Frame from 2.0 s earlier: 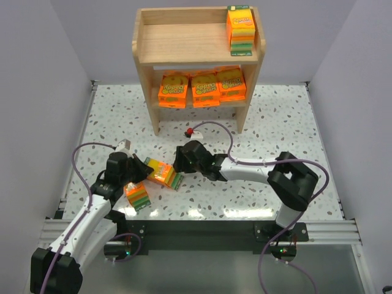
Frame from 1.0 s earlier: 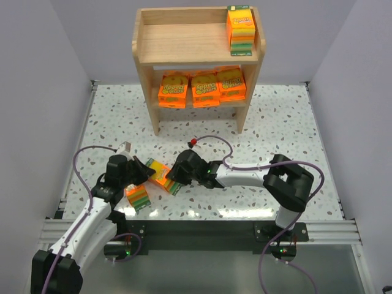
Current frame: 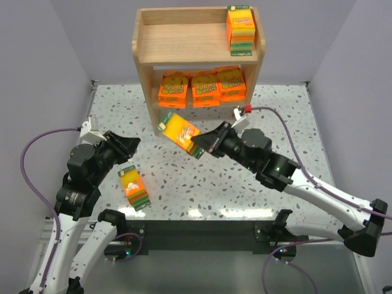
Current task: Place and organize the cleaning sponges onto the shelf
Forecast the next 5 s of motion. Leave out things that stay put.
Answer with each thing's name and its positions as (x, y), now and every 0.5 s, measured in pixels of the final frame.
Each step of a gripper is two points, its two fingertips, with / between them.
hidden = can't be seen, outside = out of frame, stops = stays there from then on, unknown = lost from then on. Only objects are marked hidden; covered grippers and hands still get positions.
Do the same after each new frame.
orange multicolor sponge pack: (181, 134) (214, 38) (205, 29) (215, 32) (211, 31) stops
orange multicolor sponge pack: (135, 188) (135, 188) (135, 188) (135, 188) (135, 188) (135, 188) (135, 188) (151, 176) (167, 176) (175, 170) (178, 164)
robot's left gripper: (134, 140)/(139, 138) (136, 151)/(141, 149) (135, 153)/(139, 151) (133, 155)/(139, 152) (121, 161)/(131, 154) (123, 169)/(123, 169) (127, 181)/(127, 181) (144, 169)/(144, 169) (167, 167)/(167, 167) (162, 166)/(162, 166) (155, 175)/(155, 175)
robot's right gripper: (192, 138)/(192, 138) (221, 44)/(221, 44) (208, 34)/(208, 34) (218, 30)/(219, 33) (206, 27)/(214, 40) (189, 120)/(189, 120) (192, 158)/(192, 158) (191, 174)/(191, 174) (176, 193)/(176, 193) (184, 180)/(184, 180) (192, 161)/(198, 161)

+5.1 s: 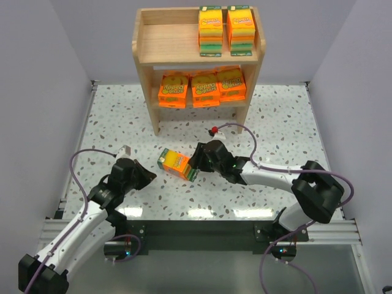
orange multicolor sponge pack: (178, 164) (178, 164) (178, 164) (179, 162) (178, 162) (179, 162) (183, 158) (178, 161) (168, 131) (161, 60) (163, 31)
robot's left gripper: (155, 175)/(155, 175) (161, 174)/(161, 174) (168, 171)/(168, 171) (170, 155)/(170, 155) (163, 163)/(168, 160) (172, 167)/(177, 163) (179, 162)/(180, 161) (174, 164)/(174, 164) (161, 140)/(161, 140) (152, 64)/(152, 64) (164, 40)/(164, 40)
robot's right gripper: (189, 162)/(198, 163) (196, 157)/(199, 157) (191, 155)/(191, 155) (184, 175)/(184, 175) (180, 172)/(180, 172) (180, 172)/(180, 172) (183, 173)/(183, 173) (198, 158)/(198, 158) (221, 150)/(221, 150) stops

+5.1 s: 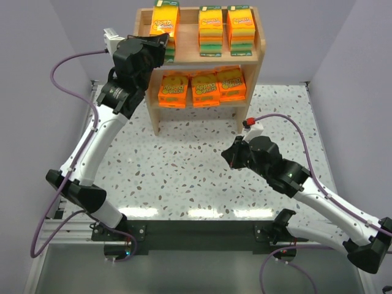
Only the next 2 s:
robot's left gripper: (166, 34)/(166, 34) (172, 30)/(173, 28) (168, 34)/(175, 13) (136, 100)/(153, 101) (136, 136)/(156, 141)
robot's right gripper: (223, 153)/(223, 153) (224, 152)/(224, 152) (218, 153)/(230, 151) (223, 159)/(243, 154) (235, 166)/(256, 163)

